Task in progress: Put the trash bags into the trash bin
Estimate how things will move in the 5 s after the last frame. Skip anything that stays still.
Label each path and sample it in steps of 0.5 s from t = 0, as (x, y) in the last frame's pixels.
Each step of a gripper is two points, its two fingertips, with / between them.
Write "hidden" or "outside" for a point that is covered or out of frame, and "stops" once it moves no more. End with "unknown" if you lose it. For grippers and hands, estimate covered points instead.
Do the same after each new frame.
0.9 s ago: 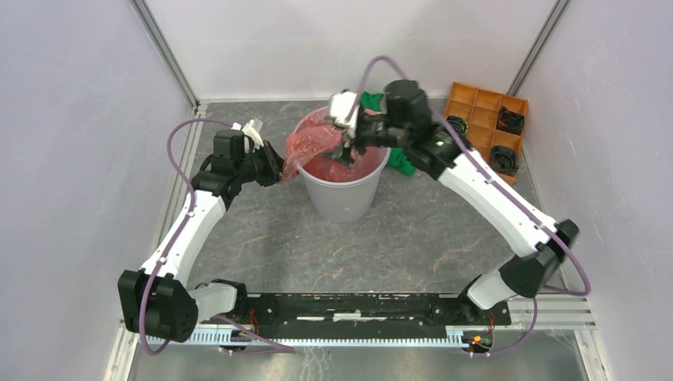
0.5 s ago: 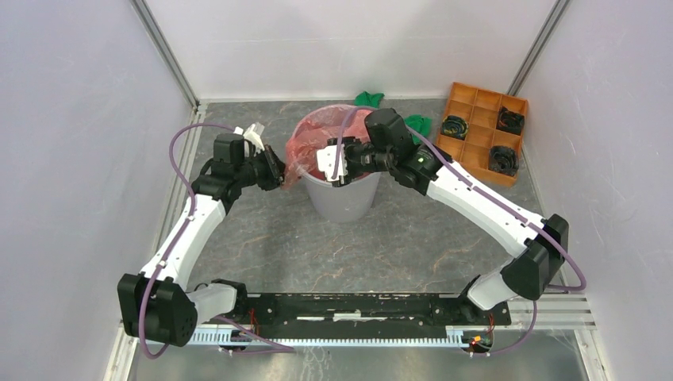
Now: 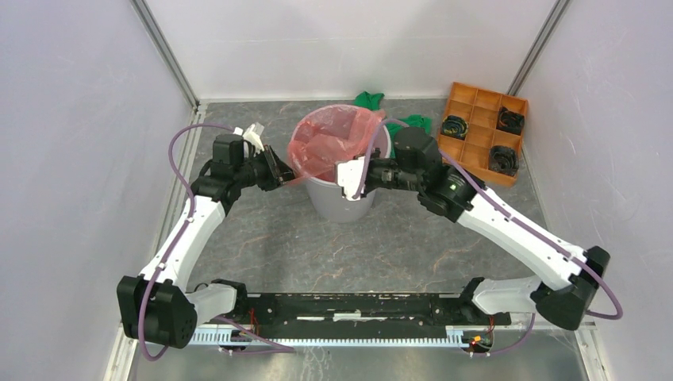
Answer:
translucent red trash bag: (335, 144) (340, 150) (340, 151) (341, 154) (341, 155) (341, 155) (343, 155) (342, 162) stops
robot's left gripper: (298, 177)/(300, 176) (300, 180)/(301, 180) (302, 184)/(302, 184) (302, 182)/(302, 182) (302, 182)/(302, 182) (302, 182)/(302, 182) (302, 183)/(302, 183) (303, 195)/(303, 195) stops
robot's right gripper: (336, 165)/(336, 165) (364, 197)/(364, 197) (368, 211)/(378, 195) (382, 161)/(409, 140) (388, 127)/(400, 123) (388, 134)/(390, 133) (398, 138)/(398, 138) (392, 167)/(392, 167) (390, 169)/(390, 169) (419, 147)/(437, 143) (329, 131)/(339, 119)

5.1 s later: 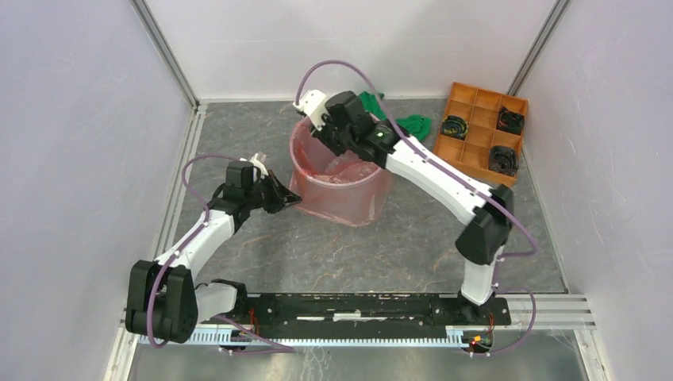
translucent red trash bag: (341, 165) (337, 166) (332, 167) (333, 167) (334, 165) (331, 165) (332, 165) (332, 165) (332, 165) (329, 160) (307, 121)
grey trash bin: (341, 163) (337, 164) (332, 164) (333, 164) (334, 164) (331, 163) (332, 163) (332, 163) (332, 163) (329, 158) (307, 124)
robot's left gripper: (300, 199)/(300, 199) (299, 201)/(299, 201) (299, 201)/(299, 201) (298, 201)/(298, 201) (298, 201)/(298, 201) (297, 201)/(297, 201) (297, 200)/(297, 200) (283, 203)/(292, 197) (246, 178)/(268, 167) (229, 170)/(255, 164) (227, 168)/(254, 161)
robot's right gripper: (328, 140)/(332, 135) (340, 172)/(340, 171) (334, 188)/(335, 185) (337, 171)/(341, 165) (336, 183)/(337, 182) (332, 183)/(335, 179) (325, 162)/(333, 153) (361, 145)/(386, 121) (381, 223)/(403, 201) (351, 210)/(374, 195) (320, 156)/(347, 153)

